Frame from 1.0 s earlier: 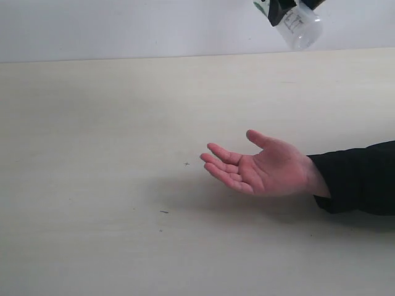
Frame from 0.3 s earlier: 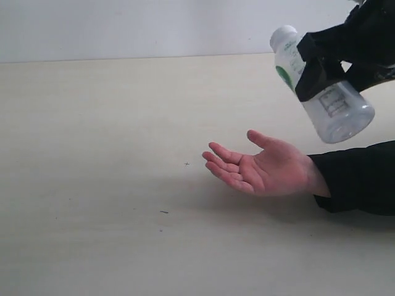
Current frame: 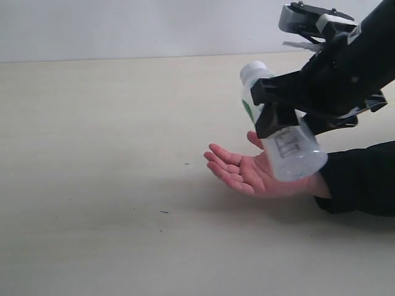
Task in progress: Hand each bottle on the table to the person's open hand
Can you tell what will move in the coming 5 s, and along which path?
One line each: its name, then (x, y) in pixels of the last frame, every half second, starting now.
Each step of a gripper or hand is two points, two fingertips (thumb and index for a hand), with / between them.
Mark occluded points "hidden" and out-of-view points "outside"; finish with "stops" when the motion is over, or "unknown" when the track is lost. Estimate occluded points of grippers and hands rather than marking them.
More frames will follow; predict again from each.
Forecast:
clear plastic bottle with green and white label: (281, 122) (270, 143) (267, 151) (258, 157) (276, 140) hidden hidden hidden hidden hidden hidden
person's hand: (249, 134)/(210, 146) (254, 136)/(211, 146) (260, 137)/(215, 142) (261, 140)/(225, 147) (282, 121)/(249, 130) outside outside outside outside outside outside
robot's right gripper: (253, 132)/(294, 134) (242, 147)/(282, 154) (240, 157)/(279, 163) (233, 148)/(279, 154) (298, 63)/(304, 63) outside outside outside outside stops

